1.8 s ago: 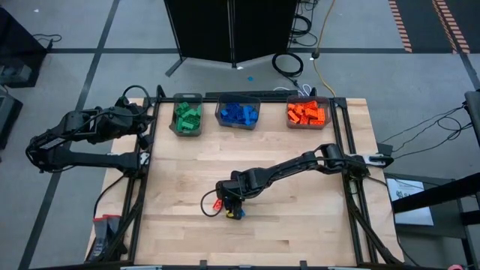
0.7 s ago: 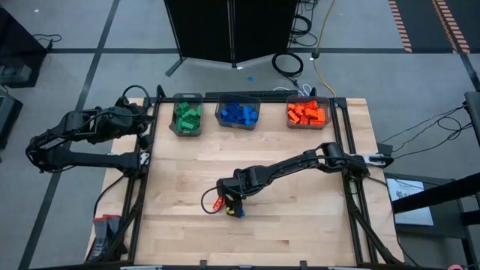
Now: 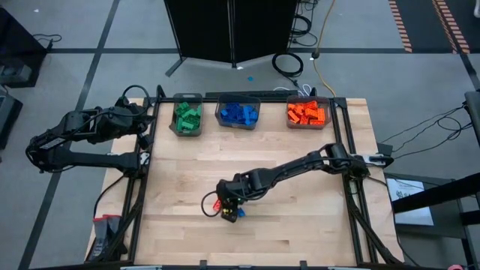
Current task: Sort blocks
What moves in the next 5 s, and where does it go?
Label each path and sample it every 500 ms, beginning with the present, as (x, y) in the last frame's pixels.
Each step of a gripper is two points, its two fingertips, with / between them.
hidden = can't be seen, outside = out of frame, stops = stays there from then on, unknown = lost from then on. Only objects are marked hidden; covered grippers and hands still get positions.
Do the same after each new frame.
robot's right gripper: (224, 210)/(228, 199) (227, 210)/(232, 197) (226, 211)/(232, 197) (225, 213)/(231, 200) (227, 210)/(232, 198) (227, 209)/(231, 201) (228, 208)/(230, 203) (231, 204)/(233, 199) (229, 188)/(232, 183) (230, 173)/(233, 168) (232, 154)/(235, 149)

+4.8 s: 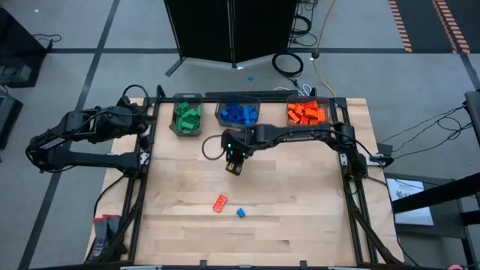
robot's right gripper: (231, 162)/(233, 156) (234, 144)/(237, 139) (240, 128)/(242, 123) (245, 114)/(248, 109) (250, 103)/(252, 99) (250, 108)/(252, 103) (250, 108)/(253, 103) (250, 108)/(253, 102) (244, 96)/(248, 90) (239, 95)/(242, 88) (234, 116)/(236, 108)

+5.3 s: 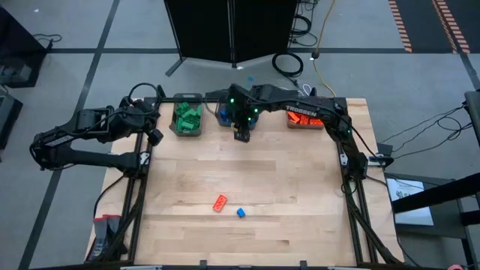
robot's right gripper: (235, 131)/(236, 123) (243, 156)/(244, 148) (246, 178)/(246, 168) (239, 193)/(238, 183) (242, 209)/(240, 198) (246, 218)/(243, 208) (244, 220)/(240, 210) (243, 219)/(238, 206) (241, 217)/(235, 202) (241, 220)/(235, 205) (239, 221)/(234, 206)

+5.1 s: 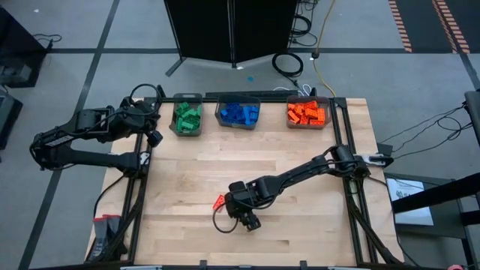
robot's right gripper: (239, 221)/(234, 206) (240, 222)/(236, 208) (242, 219)/(238, 210) (241, 217)/(239, 210) (242, 216)/(239, 210) (245, 214)/(243, 207) (245, 208)/(243, 201) (240, 189)/(238, 182) (238, 177)/(237, 170) (237, 169)/(236, 162) (237, 149)/(237, 142)

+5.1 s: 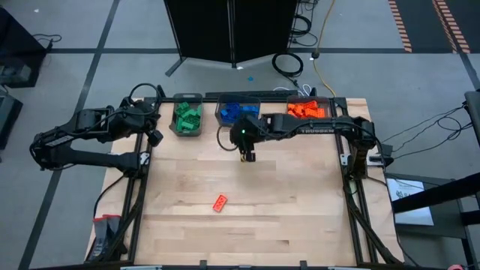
robot's right gripper: (236, 144)/(236, 137) (233, 120)/(235, 113) (238, 106)/(241, 100) (240, 99)/(243, 94) (239, 99)/(242, 93) (241, 104)/(244, 99) (240, 111)/(243, 106) (240, 115)/(243, 110) stops

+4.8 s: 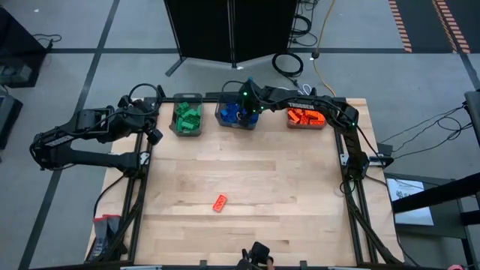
robot's right gripper: (238, 117)/(244, 107) (237, 116)/(243, 106) (234, 105)/(240, 94) (234, 100)/(241, 89) (234, 102)/(240, 90) (229, 117)/(233, 104) (223, 136)/(225, 122) (217, 161)/(218, 145) (215, 181)/(214, 165) (215, 198)/(212, 180) (213, 204)/(210, 187)

